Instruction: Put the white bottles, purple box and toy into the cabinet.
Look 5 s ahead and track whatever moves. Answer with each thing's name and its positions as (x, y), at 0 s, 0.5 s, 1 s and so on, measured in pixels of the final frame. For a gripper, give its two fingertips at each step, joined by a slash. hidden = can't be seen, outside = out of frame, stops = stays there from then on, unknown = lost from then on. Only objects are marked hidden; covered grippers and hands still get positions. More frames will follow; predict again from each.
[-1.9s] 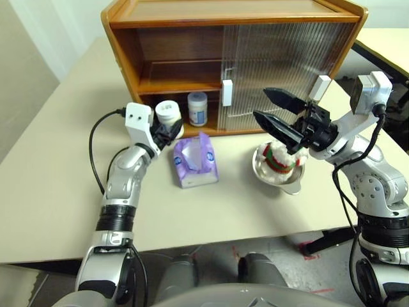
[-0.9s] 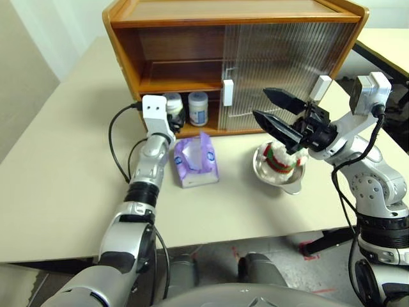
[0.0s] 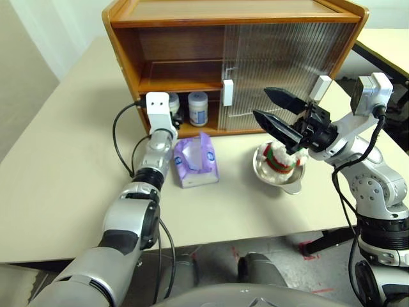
purple tissue pack: (197, 161) (197, 161) (197, 161) (197, 161) (197, 161) (197, 161) (197, 161) (197, 161) (197, 161) (194, 160) (190, 155)
left gripper: (163, 108)/(183, 109) (163, 108)/(185, 109) (162, 109)/(185, 111) (162, 110)/(185, 112) (160, 110)/(185, 112) (165, 112)/(188, 119) (173, 116)/(192, 130) (180, 127)/(191, 144) (183, 139)/(194, 159) (182, 143)/(188, 152) (178, 139)/(181, 142)

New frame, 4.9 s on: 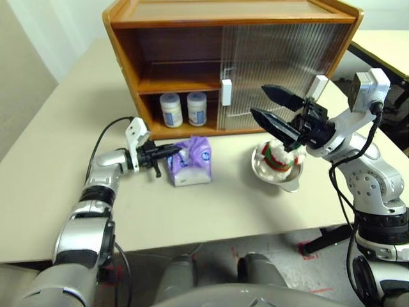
purple tissue pack: (190, 162) (190, 128) (190, 95) (187, 76) (184, 70) (181, 64) (178, 60) (179, 59) stops
left gripper: (179, 145)/(181, 148) (174, 113)/(177, 116) (168, 81)/(172, 83) (162, 66)/(166, 67) (159, 64)/(163, 65) (157, 63)/(160, 63) (157, 60)/(160, 61) (157, 54)/(165, 51) (163, 60)/(181, 58) (170, 69)/(182, 70) (172, 66)/(177, 67)

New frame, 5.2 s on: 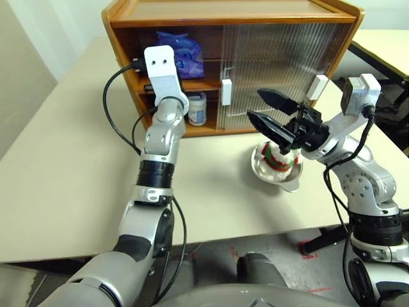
purple tissue pack: (180, 56) (180, 56) (180, 56) (180, 56) (173, 56) stops
ribbed clear sliding door: (274, 75) (274, 75) (274, 75) (274, 75) (268, 74) (267, 74) (261, 74) (253, 74) (249, 74) (235, 75) (214, 76)
left gripper: (173, 63)/(176, 63) (184, 64)/(189, 65) (196, 66)/(201, 67) (233, 77)/(238, 78) (239, 91)/(244, 92) (231, 91)/(235, 92) (222, 91)/(226, 92) (214, 91)/(218, 92) (210, 91)/(213, 92) (196, 91)/(199, 92) (176, 93)/(180, 93)

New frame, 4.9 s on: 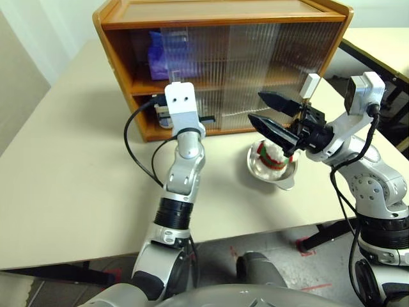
ribbed clear sliding door: (219, 75) (197, 76) (180, 77) (180, 77) (183, 76) (183, 76) (181, 76) (178, 77) stops
ribbed clear sliding door: (274, 73) (274, 73) (274, 73) (274, 73) (274, 73) (274, 73) (274, 73) (274, 73) (273, 73) (261, 73) (233, 74)
left gripper: (180, 93)/(184, 93) (160, 93)/(164, 93) (144, 94)/(148, 94) (143, 94)/(147, 94) (205, 85)/(222, 90) (198, 79)/(220, 95) (196, 83)/(217, 100) (194, 86)/(214, 105) stops
right gripper: (247, 115)/(258, 93) (246, 116)/(256, 94) (243, 117)/(252, 95) (242, 116)/(251, 94) (243, 114)/(251, 93) (260, 106)/(273, 90) (284, 100)/(292, 89) (307, 94)/(310, 88) (318, 89)/(318, 86) (306, 89)/(306, 85) (280, 90)/(281, 87)

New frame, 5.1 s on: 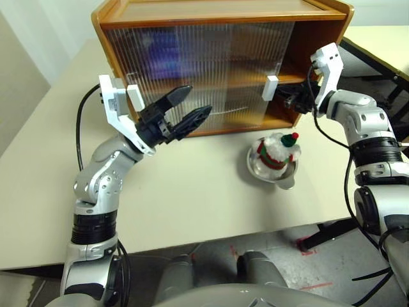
ribbed clear sliding door: (228, 74) (197, 75) (186, 76) (194, 75) stops
white plush toy with green hat: (275, 155) (275, 155) (275, 155) (280, 156) (280, 156) (280, 156) (280, 156) (280, 156) (280, 156) (280, 155) (283, 149)
right gripper: (275, 90)/(276, 87) (246, 95)/(247, 93) (236, 92)/(236, 89) (265, 88)/(267, 85) (281, 97)/(304, 86) (291, 140)/(311, 125) (290, 165)/(311, 152) (275, 162)/(298, 153) (275, 161)/(297, 153) (284, 160)/(290, 159) (290, 155)/(295, 153)

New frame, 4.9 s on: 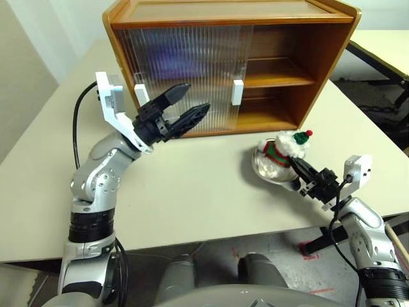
white plush toy with green hat: (282, 153) (288, 134) (299, 74) (295, 66) (290, 60) (283, 56) (279, 56) (277, 54) (277, 55) stops
left gripper: (190, 84)/(210, 104) (194, 85)/(213, 105) (194, 87)/(213, 107) (192, 88)/(212, 107) (190, 88)/(210, 106) (188, 89)/(209, 107) (187, 89)/(209, 107) (188, 90)/(210, 108) (187, 90)/(209, 108) (190, 91)/(211, 109) (192, 93)/(213, 110)
right gripper: (288, 158)/(293, 157) (296, 141)/(301, 139) (309, 82)/(314, 79) (303, 72)/(307, 69) (297, 63)/(301, 61) (290, 57)/(295, 54) (285, 54)/(289, 52) (282, 53)/(287, 51) (282, 54)/(290, 49) (279, 48)/(290, 40) (276, 42)/(289, 31)

